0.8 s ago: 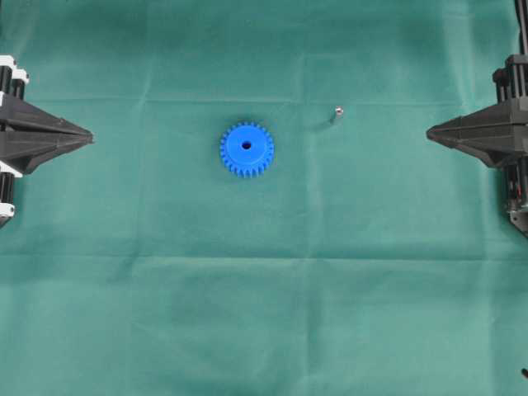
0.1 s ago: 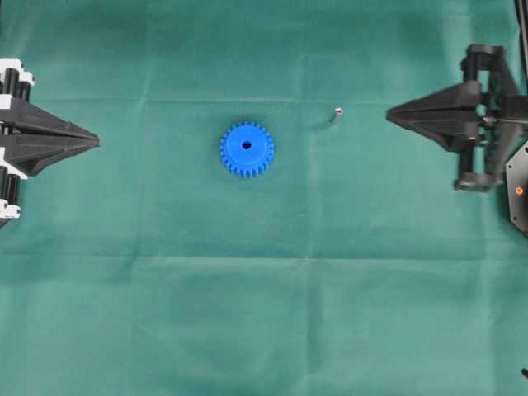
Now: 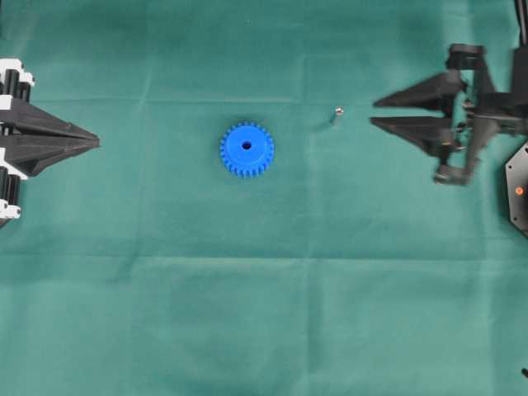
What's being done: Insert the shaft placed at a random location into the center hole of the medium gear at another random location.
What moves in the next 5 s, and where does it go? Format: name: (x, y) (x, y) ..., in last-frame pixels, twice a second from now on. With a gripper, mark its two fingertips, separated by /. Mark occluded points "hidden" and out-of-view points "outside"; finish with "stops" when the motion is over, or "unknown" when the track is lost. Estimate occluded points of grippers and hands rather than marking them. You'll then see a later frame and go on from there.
small metal shaft: (337, 116) (337, 116) (337, 116) (337, 115) (333, 111) (304, 116) (274, 121) (245, 126) (246, 134) (243, 133) (239, 138)
robot's right gripper: (363, 124)/(367, 94) (324, 125)/(336, 85) (322, 127)/(334, 91) (328, 112)/(330, 106) (325, 108)/(327, 102) (329, 97)/(331, 91) (285, 104)/(287, 97) (233, 125)/(234, 118) (234, 132)/(235, 126) (232, 131)/(233, 124) (226, 140)/(228, 134)

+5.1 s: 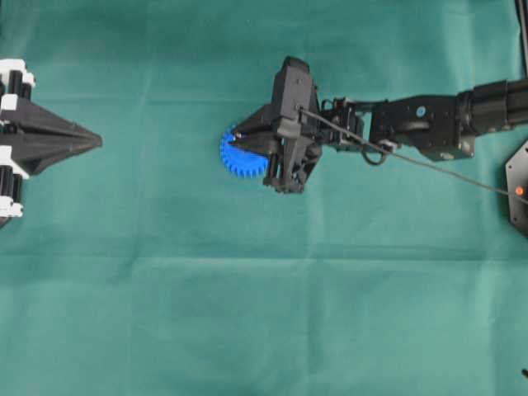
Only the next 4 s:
robot's right gripper: (226, 140)/(227, 133) (227, 136)/(228, 128) (228, 135)/(229, 128) (225, 135)/(227, 128) (230, 134)/(232, 127) (233, 140)/(234, 134) (234, 144)/(235, 138) (234, 146)/(236, 137) (229, 160)/(236, 116)

